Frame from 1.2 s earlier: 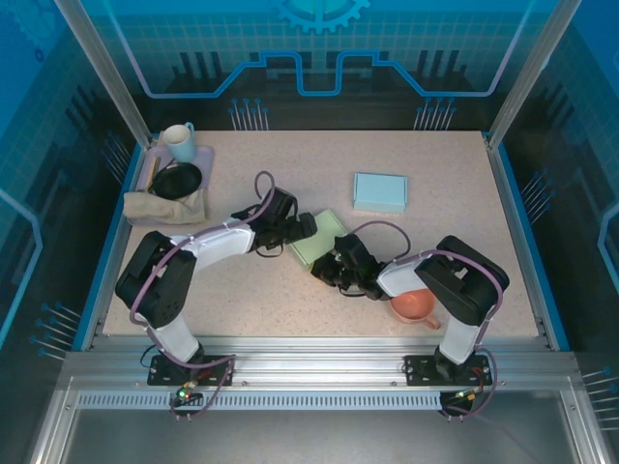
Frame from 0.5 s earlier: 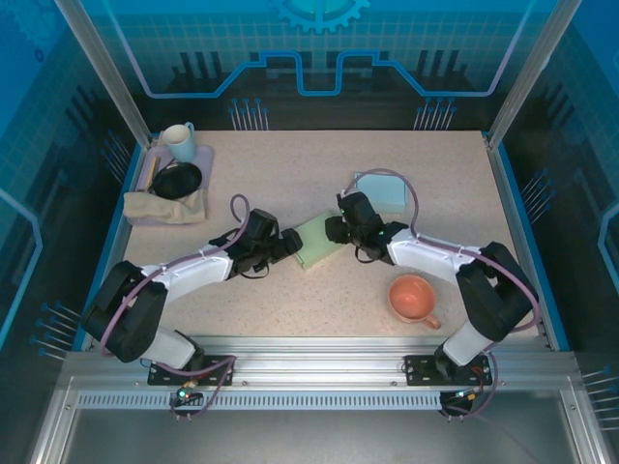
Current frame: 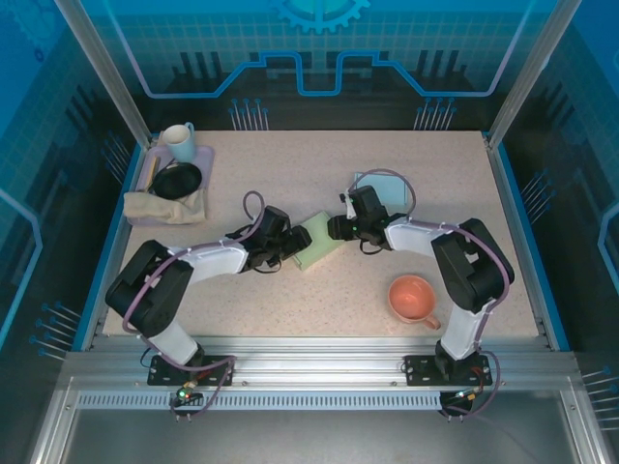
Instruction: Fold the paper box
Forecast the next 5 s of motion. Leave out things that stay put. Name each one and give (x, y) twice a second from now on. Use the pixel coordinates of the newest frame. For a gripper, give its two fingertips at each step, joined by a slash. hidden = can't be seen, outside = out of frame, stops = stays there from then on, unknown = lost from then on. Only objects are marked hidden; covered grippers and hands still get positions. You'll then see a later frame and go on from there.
green paper box: (315, 241) (311, 226) (307, 212) (303, 197) stops
robot's left gripper: (285, 252)/(305, 240) (288, 217)/(303, 209) (280, 193)/(298, 185) (268, 198)/(294, 186) (242, 188)/(273, 183) (188, 215)/(223, 211) (197, 222)/(228, 219) (205, 220)/(236, 219) stops
robot's right gripper: (332, 227)/(345, 226) (329, 220)/(341, 220) (321, 201)/(332, 201) (321, 197)/(335, 196) (352, 181)/(386, 178) (420, 219)/(455, 222) (425, 222)/(457, 228) (403, 212)/(436, 209) stops

